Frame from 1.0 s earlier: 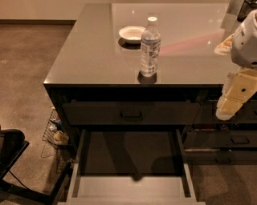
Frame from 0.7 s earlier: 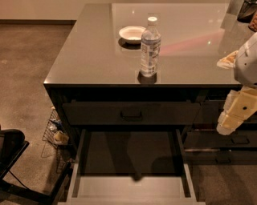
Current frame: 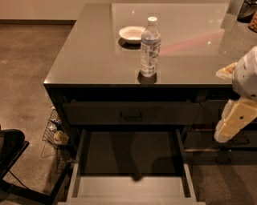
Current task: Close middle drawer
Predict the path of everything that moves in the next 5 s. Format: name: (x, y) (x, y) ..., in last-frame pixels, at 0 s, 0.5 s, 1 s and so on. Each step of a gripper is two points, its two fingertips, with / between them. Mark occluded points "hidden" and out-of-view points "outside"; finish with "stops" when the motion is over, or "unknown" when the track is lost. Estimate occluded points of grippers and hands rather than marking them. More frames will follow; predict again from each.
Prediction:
gray drawer with metal handle: (132, 168) (132, 168) (132, 168) (132, 168) (132, 168) (132, 168) (132, 168) (132, 168) (132, 168) (132, 162) (131, 156)
robot gripper: (216, 74)/(219, 140) (211, 118)/(207, 163) (205, 175)/(203, 187) (202, 195)/(202, 199) (198, 199)/(198, 203) outside outside outside outside outside (157, 196)/(157, 199)

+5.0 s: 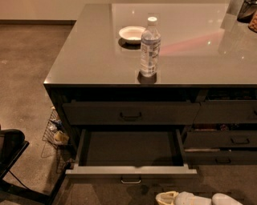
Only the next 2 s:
gray drawer with metal handle: (131, 156) (131, 154) (131, 152) (131, 145) (131, 142)
robot gripper: (157, 196)/(157, 199) (156, 190)/(156, 193) (155, 172)/(155, 175) (154, 168)/(154, 171) (151, 152)/(151, 155)

